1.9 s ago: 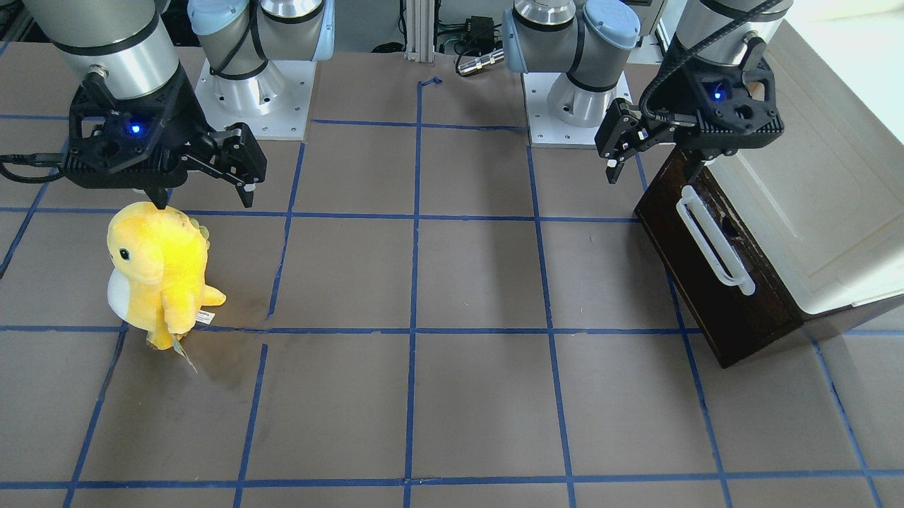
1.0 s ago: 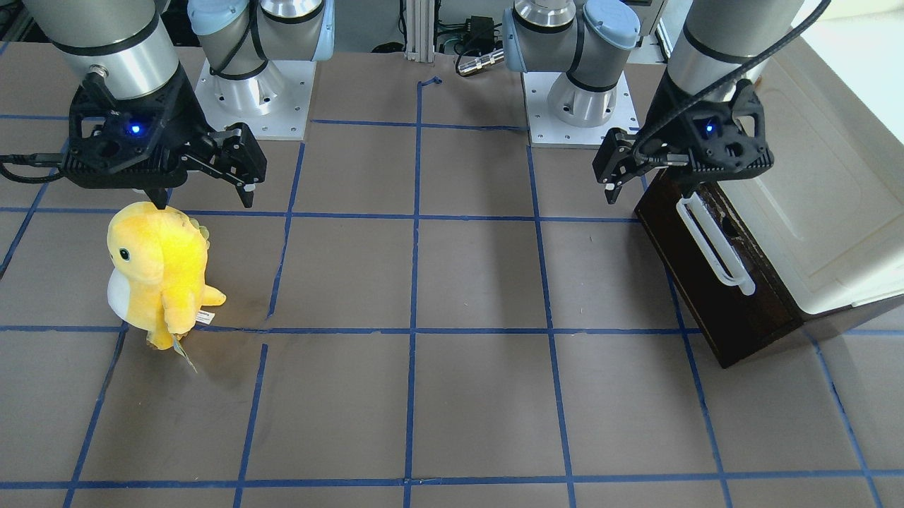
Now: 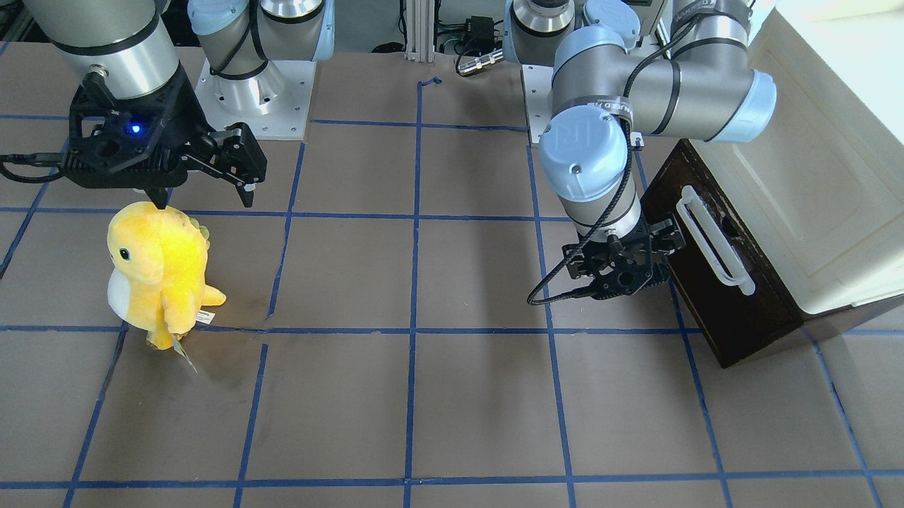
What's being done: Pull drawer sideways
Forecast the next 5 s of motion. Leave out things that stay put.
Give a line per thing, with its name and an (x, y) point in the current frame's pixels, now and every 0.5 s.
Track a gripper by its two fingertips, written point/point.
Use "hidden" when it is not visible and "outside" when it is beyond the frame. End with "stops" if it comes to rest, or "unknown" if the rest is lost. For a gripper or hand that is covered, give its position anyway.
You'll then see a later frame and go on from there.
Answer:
right gripper: (643, 282)/(679, 246) (669, 270)/(696, 240) (690, 261)/(710, 235) (702, 259)/(723, 234) (709, 256)/(729, 234) (709, 254)/(726, 237) (711, 252)/(725, 239) stops

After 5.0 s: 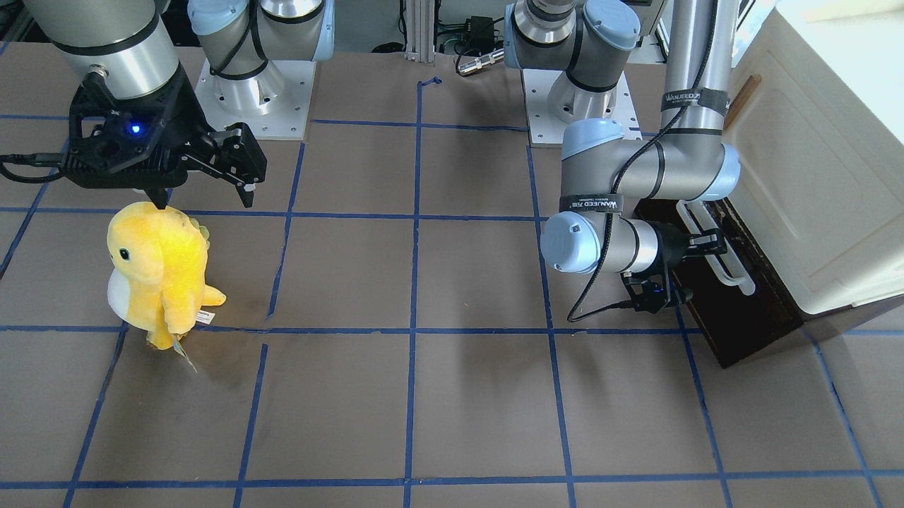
dark brown drawer with white handle: (778, 240) (778, 240) (778, 240) (778, 240) (777, 240) (769, 243) (759, 246) (747, 248) (736, 249) (730, 250) (726, 251)
right gripper: (718, 251)/(726, 241) (718, 251)/(726, 241) (717, 251)/(725, 242) (716, 251)/(724, 242) (713, 251)/(722, 243) (704, 254)/(713, 246) (692, 257)/(700, 248) (679, 259)/(688, 249) (668, 259)/(677, 250) (662, 260)/(671, 250) (658, 261)/(666, 251)

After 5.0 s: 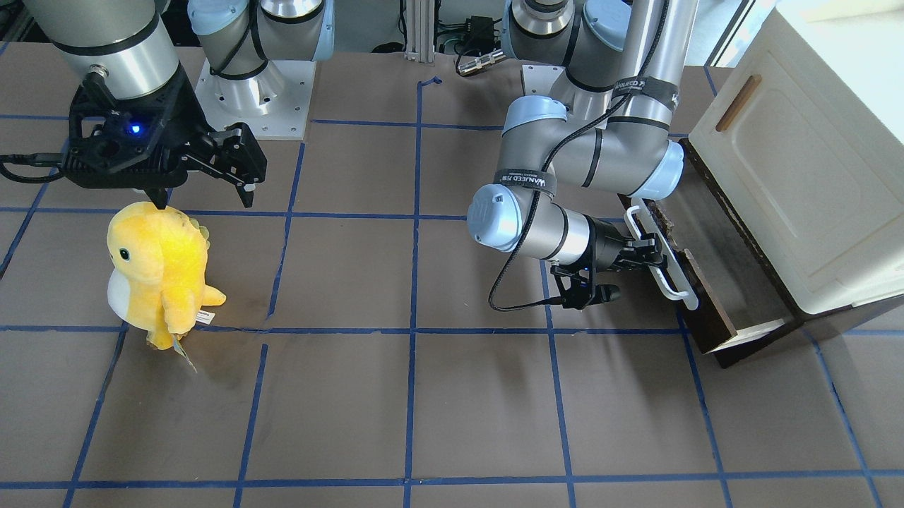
right gripper: (658, 261)/(667, 251) (651, 262)/(660, 252) (647, 262)/(656, 252) (648, 262)/(657, 252) (650, 261)/(658, 251) (651, 265)/(666, 251) (617, 254)/(652, 243) (572, 237)/(631, 232) (542, 221)/(619, 221) (555, 210)/(633, 210) (569, 198)/(646, 199)

